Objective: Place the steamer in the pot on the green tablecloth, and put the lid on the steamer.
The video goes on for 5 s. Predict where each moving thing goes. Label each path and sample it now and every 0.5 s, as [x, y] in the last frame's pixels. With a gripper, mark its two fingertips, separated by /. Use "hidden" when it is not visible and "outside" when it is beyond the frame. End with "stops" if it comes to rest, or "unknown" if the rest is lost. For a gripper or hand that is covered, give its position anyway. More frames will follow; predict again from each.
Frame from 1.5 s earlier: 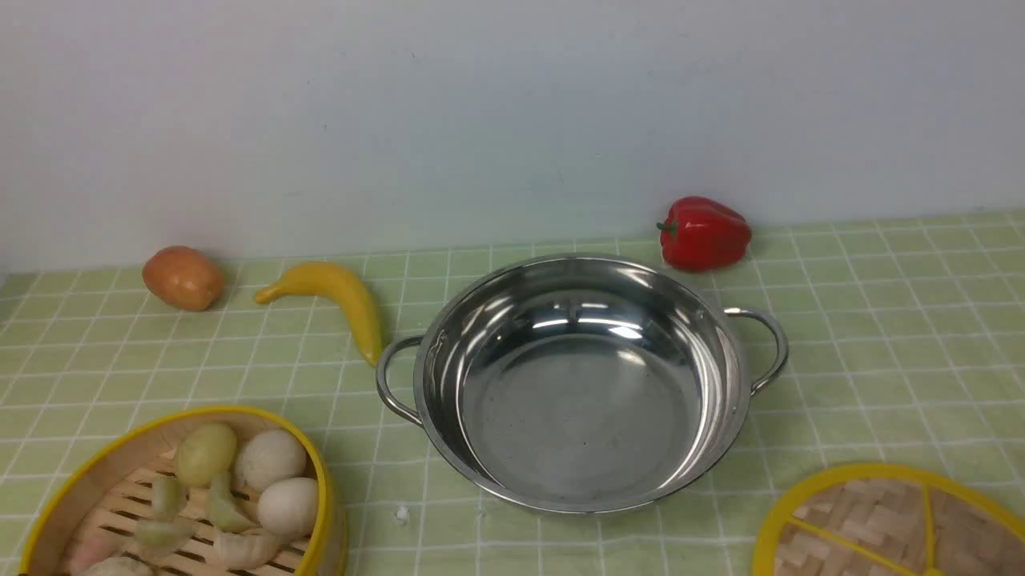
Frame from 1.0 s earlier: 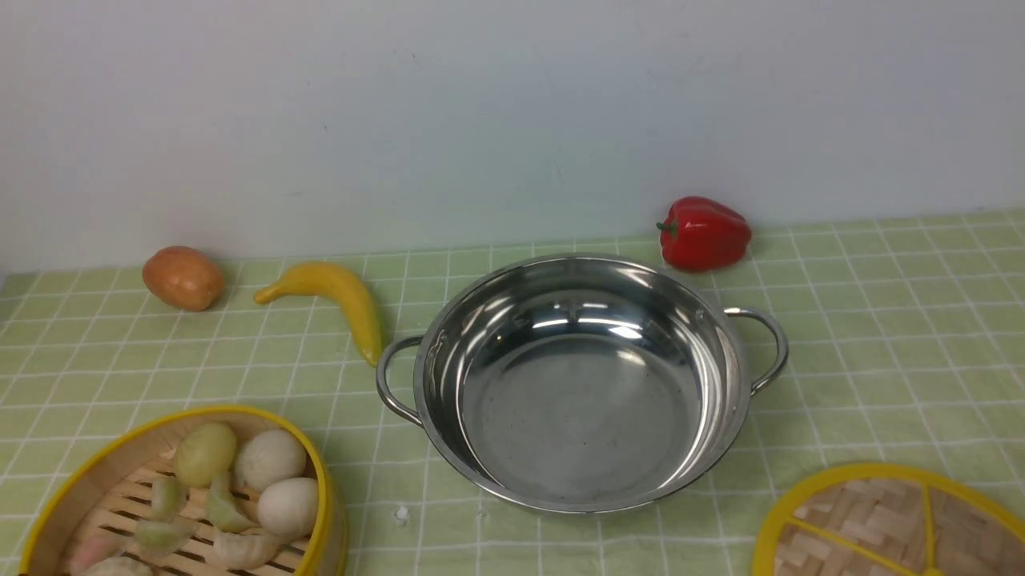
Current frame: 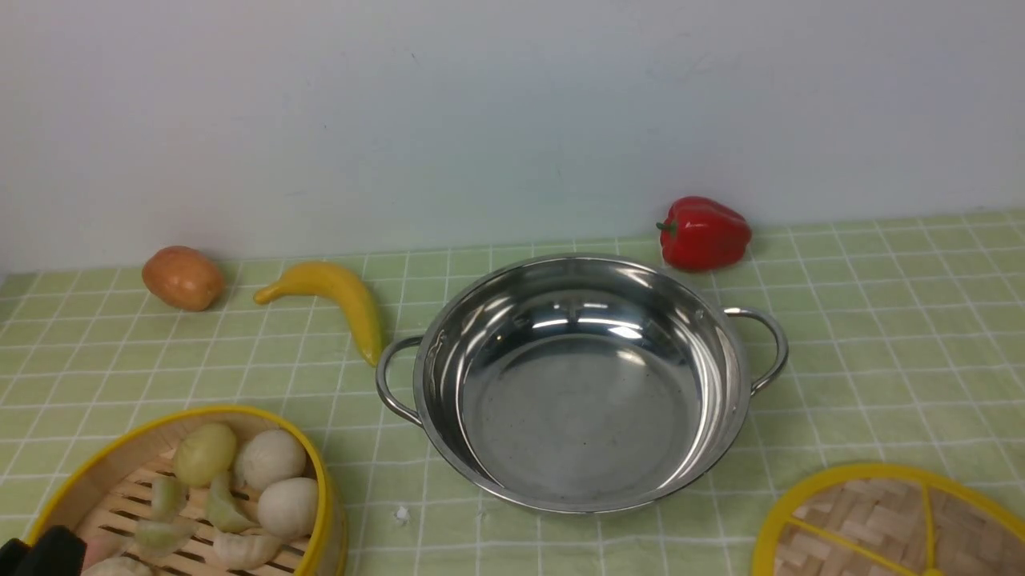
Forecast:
bamboo steamer basket with dumplings: [183, 525] [183, 525] [183, 525] [183, 525] [179, 527] [225, 464] [355, 301] [432, 300] [497, 339] [561, 378] [575, 386]
robot's left gripper: [35, 550]/[75, 542] [136, 523]/[174, 523] [153, 560]/outside outside outside outside [382, 403]/[386, 409] [568, 384]/[570, 392] [576, 455]/[577, 462] [580, 445]/[587, 488] [599, 221]/[641, 294]

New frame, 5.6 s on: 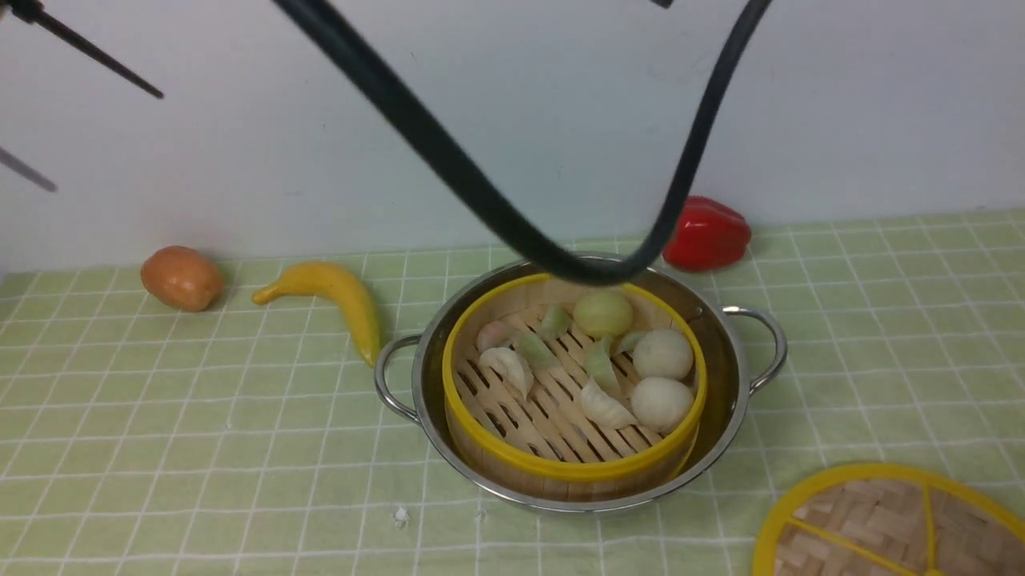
yellow-rimmed woven bamboo lid: [910, 560] [910, 560] [910, 560] [910, 560] [910, 560] [910, 560] [910, 560] [910, 560] [910, 560] [910, 560] [905, 526]
robot's left gripper: outside [364, 66]/[365, 66] [23, 424]/[28, 424] outside outside outside outside outside outside outside outside
robot's right gripper: outside outside outside outside outside outside outside outside [933, 574]/[963, 556] [921, 563]/[953, 546] outside

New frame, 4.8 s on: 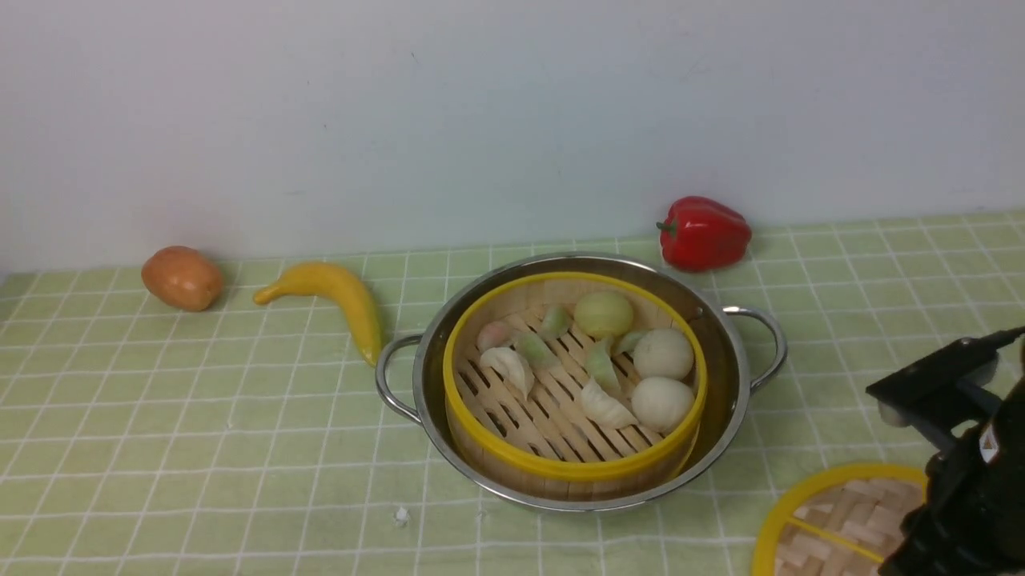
yellow-rimmed woven bamboo lid: [910, 560] [899, 476] [888, 391] [706, 345] [585, 319] [600, 328] [587, 355] [578, 366] stops
robot's right gripper: outside/[961, 569] outside [980, 417]/[1004, 406] [679, 285]/[693, 273] [596, 313]/[608, 302] [641, 305]/[653, 292] [599, 322]/[610, 310] [583, 335]/[594, 323] [575, 326]/[599, 298] [698, 84]/[751, 44] outside

